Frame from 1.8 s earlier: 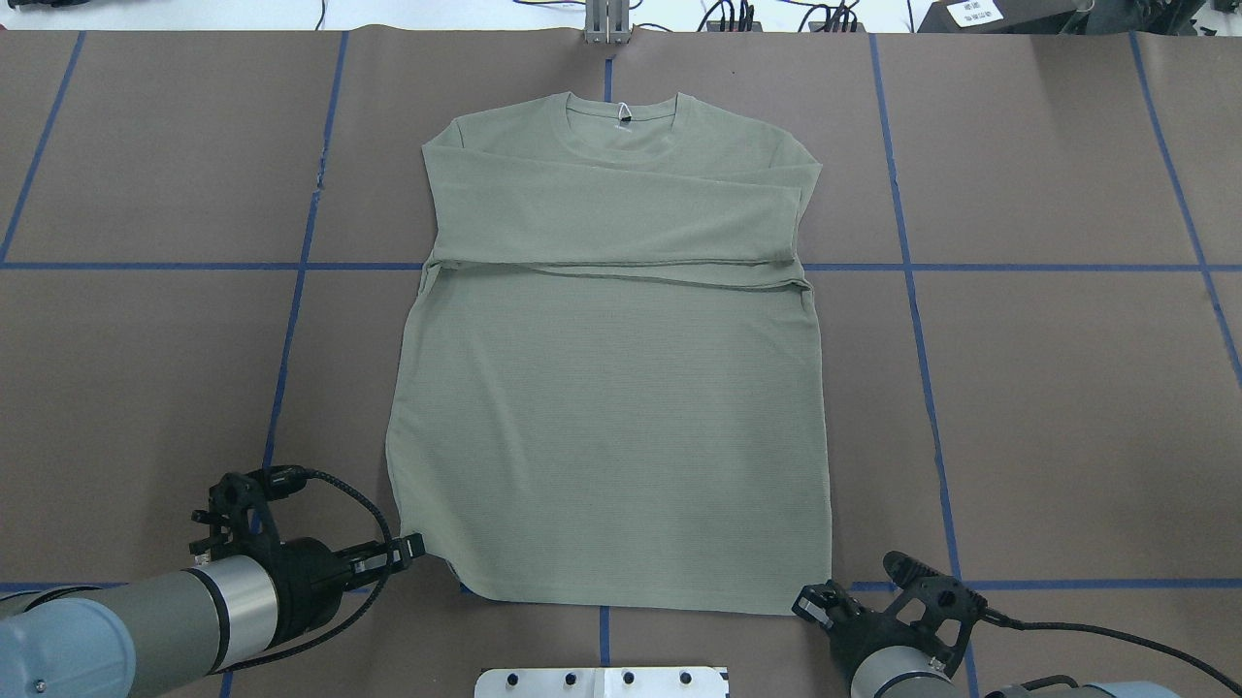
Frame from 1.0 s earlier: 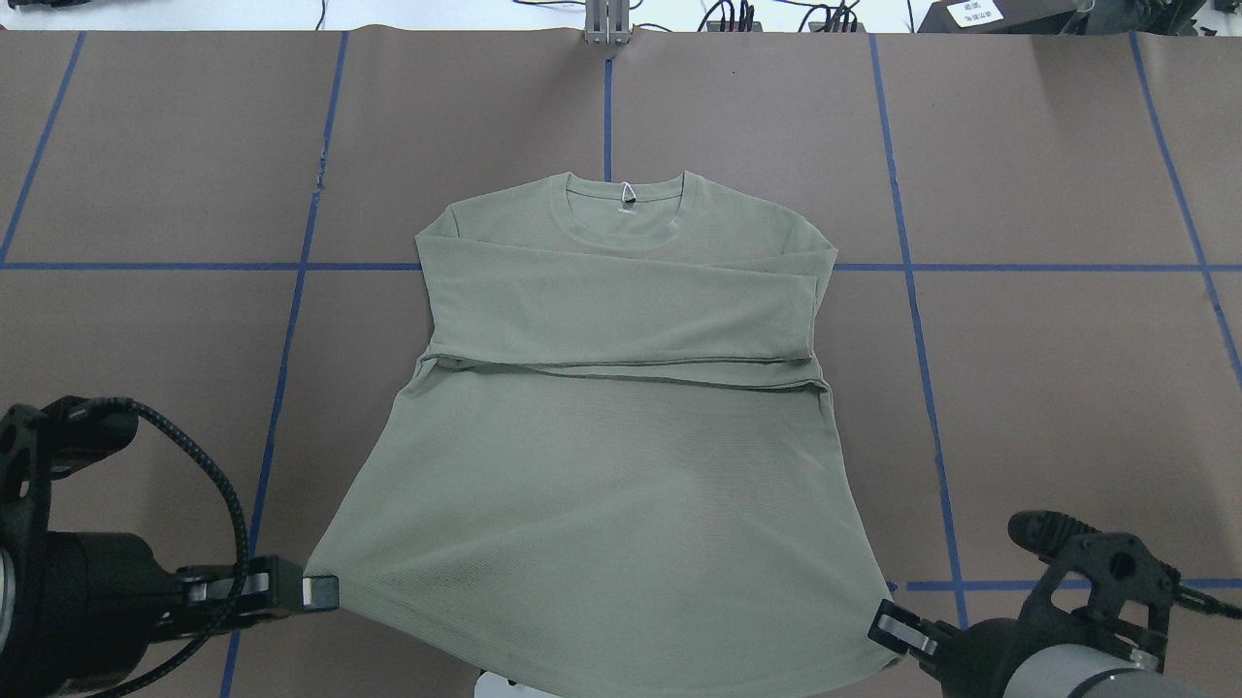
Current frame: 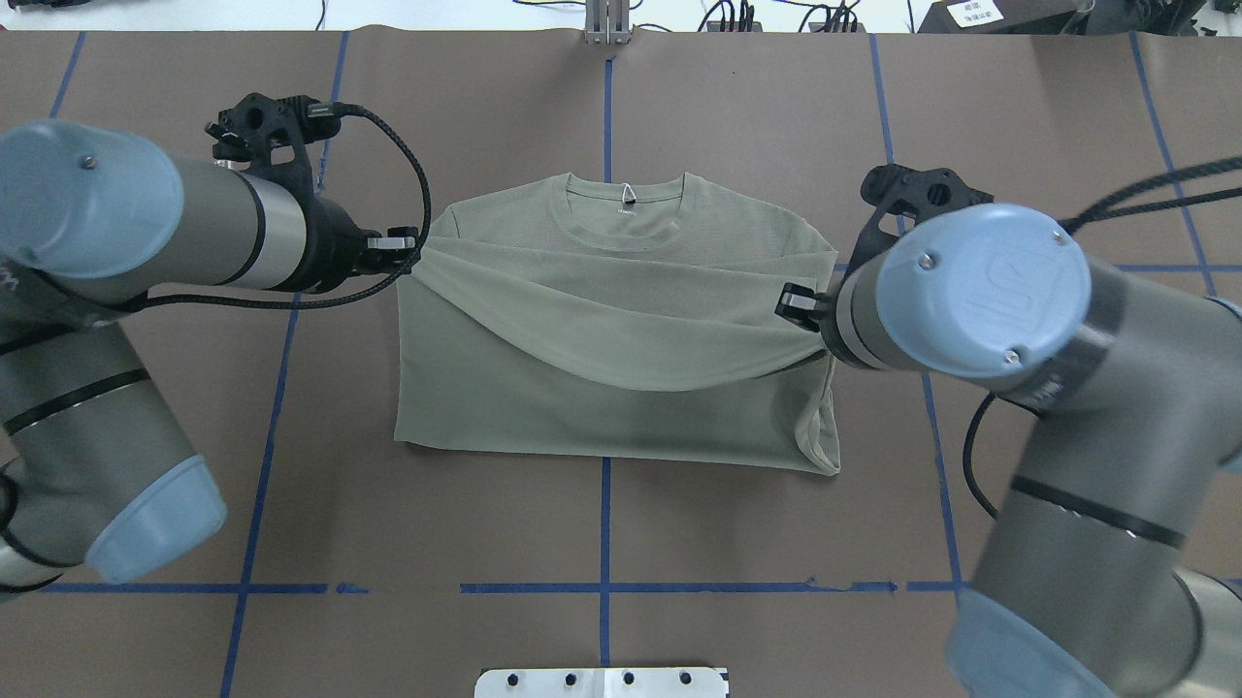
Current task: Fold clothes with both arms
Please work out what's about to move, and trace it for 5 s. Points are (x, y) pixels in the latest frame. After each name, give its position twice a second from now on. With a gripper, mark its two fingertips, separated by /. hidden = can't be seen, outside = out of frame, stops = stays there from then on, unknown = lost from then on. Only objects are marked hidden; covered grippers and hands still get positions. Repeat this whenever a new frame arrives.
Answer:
sage green shirt: (621, 324) (621, 321) (621, 319) (621, 315) (621, 314) (621, 314) (621, 314) (621, 314) (621, 314) (620, 314) (580, 307)
robot's left gripper: (405, 264)/(406, 263) (433, 215)/(434, 215) (435, 213)/(436, 213) (430, 202)/(431, 202) (419, 202)/(440, 204) (388, 220)/(454, 230) (381, 326)/(444, 331) (383, 396)/(438, 394) (400, 406)/(437, 405) (415, 404)/(418, 404) (342, 319)/(344, 319)
robot's right gripper: (832, 331)/(832, 331) (827, 236)/(827, 236) (831, 217)/(832, 217) (836, 215)/(836, 216) (824, 220)/(839, 224) (785, 220)/(849, 229) (779, 217)/(848, 227) stops

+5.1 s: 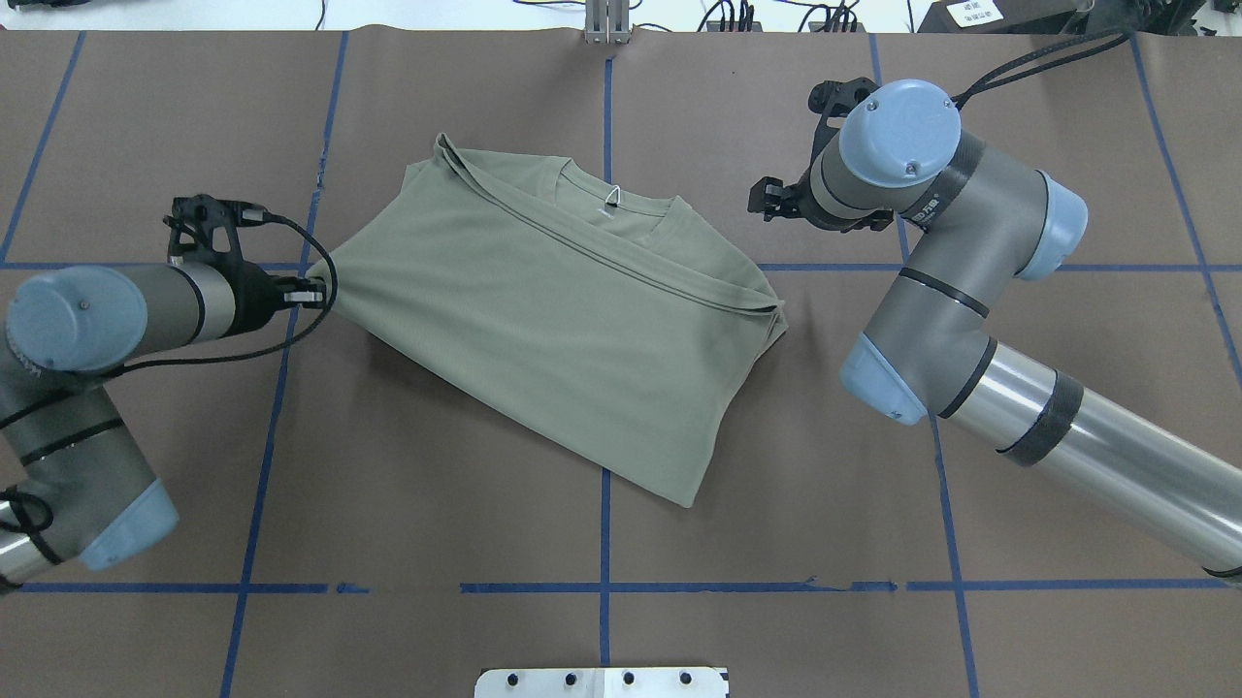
sage green shirt: (565, 304) (519, 270) (480, 244) (470, 237) (470, 237) (470, 237) (470, 237) (470, 237) (470, 237) (519, 308) (567, 374)
robot's left gripper: (322, 283)/(324, 283) (323, 145)/(325, 145) (283, 83)/(292, 86) (285, 109)/(342, 125) (299, 127)/(359, 143) (301, 130)/(360, 146) stops
robot's right gripper: (768, 215)/(838, 225) (760, 220)/(830, 230) (736, 228)/(807, 240) (643, 244)/(705, 270) (610, 278)/(658, 303) (616, 294)/(655, 313) (618, 299)/(641, 310) (617, 304)/(637, 314) (626, 313)/(627, 314) (673, 419)/(674, 420) (701, 514)/(703, 515)

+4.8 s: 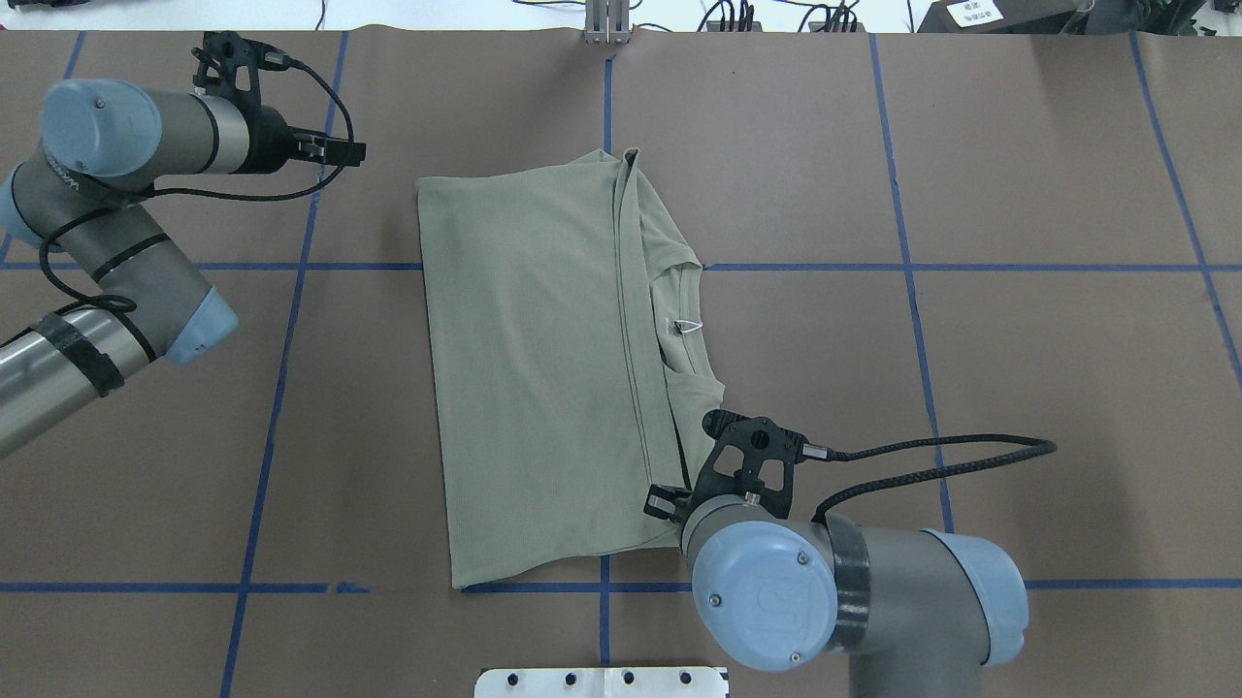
robot's left gripper: (304, 137)/(363, 152) (309, 137)/(368, 153) (312, 139)/(371, 155) (314, 142)/(373, 158) (319, 149)/(378, 164) (322, 153)/(380, 167) (322, 153)/(380, 167) (322, 154)/(381, 168) (323, 155)/(381, 169) (336, 165)/(394, 175) (348, 289)/(409, 289)
robot's right gripper: (698, 498)/(700, 499) (688, 518)/(712, 524) (644, 515)/(724, 509) (640, 540)/(710, 515) (665, 537)/(693, 525) (677, 533)/(682, 531) (703, 522)/(703, 522) (753, 525)/(753, 525) (738, 539)/(767, 533) (690, 482)/(768, 474) (684, 456)/(756, 470)

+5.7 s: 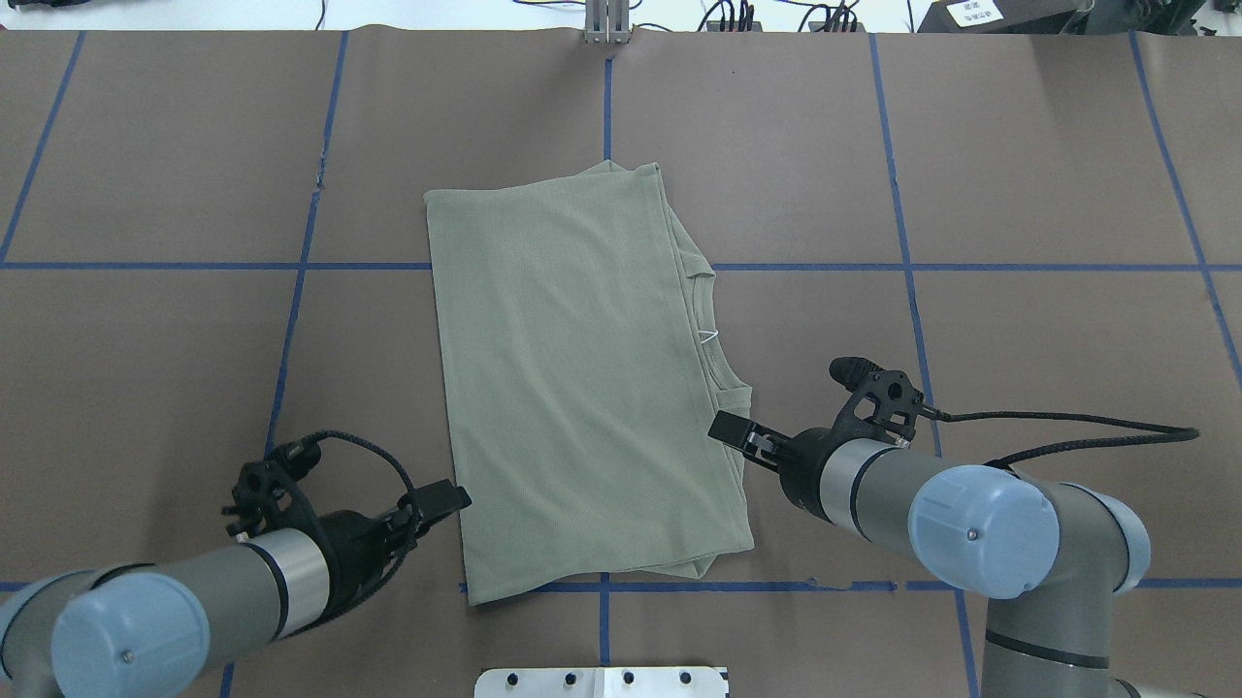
robot's left gripper: (412, 529)/(464, 491) (442, 602)/(487, 563) (459, 612)/(501, 576) (465, 613)/(506, 579) (473, 610)/(510, 579) (477, 604)/(512, 576) (497, 587)/(500, 585) stops
robot's right gripper: (716, 429)/(779, 461) (719, 421)/(782, 454) (720, 420)/(782, 453) (719, 420)/(781, 453) (717, 420)/(780, 453) (716, 420)/(779, 453) (716, 421)/(779, 453) (713, 436)/(770, 477) (693, 495)/(753, 535) (690, 512)/(750, 550) (686, 509)/(739, 542)

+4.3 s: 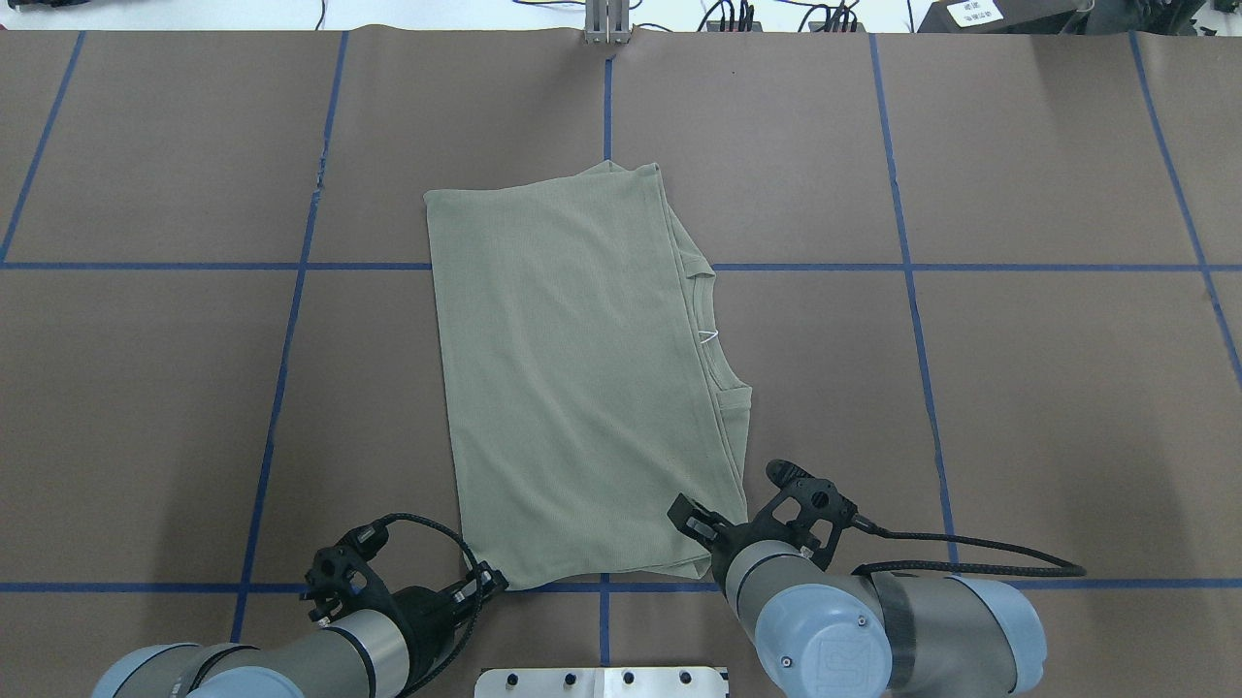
sage green shirt: (580, 384) (580, 384) (580, 384) (580, 384) (580, 383) (580, 382) (585, 427) (583, 432) (580, 404) (581, 391) (581, 378)
robot's left gripper: (500, 581)/(502, 579) (501, 583)/(504, 581) (501, 584)/(504, 582) (502, 585)/(504, 583) (502, 586)/(505, 583) (504, 579)/(507, 577) (473, 591)/(477, 589) (469, 549)/(473, 547) (492, 436)/(496, 435) (476, 333)/(480, 332) (468, 286)/(472, 285)
robot's right gripper: (690, 509)/(751, 548) (689, 511)/(745, 546) (683, 507)/(735, 540) (683, 507)/(714, 527) (698, 513)/(699, 514) (701, 509)/(703, 510) (720, 543)/(722, 544) (713, 506)/(715, 507) (685, 408)/(687, 409) (674, 364)/(676, 365) (659, 333)/(660, 334)

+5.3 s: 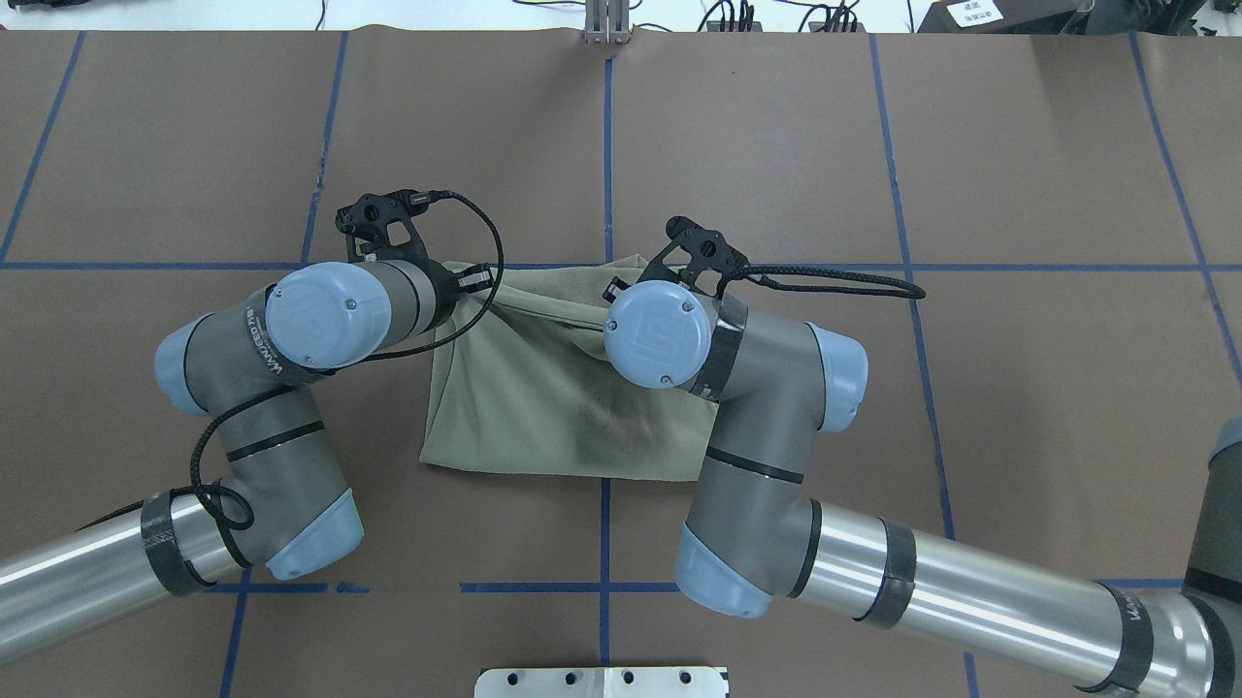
sage green shirt: (578, 372) (578, 370) (578, 370) (578, 370) (579, 369) (613, 315) (621, 306) stops
robot's left gripper: (463, 284)/(466, 283) (465, 283)/(470, 282) (436, 270)/(490, 268) (421, 261)/(491, 262) (421, 263)/(491, 263) (422, 263)/(492, 264) (424, 266)/(493, 266) (442, 270)/(509, 264) (490, 245)/(545, 230) (481, 230)/(527, 216) (496, 228)/(528, 218)
robot's right gripper: (657, 315)/(658, 316) (673, 292)/(674, 292) (630, 274)/(674, 293) (593, 340)/(664, 353) (612, 333)/(680, 337) (672, 243)/(738, 243) (639, 192)/(709, 192) (617, 174)/(689, 173) (636, 167)/(710, 167) stops

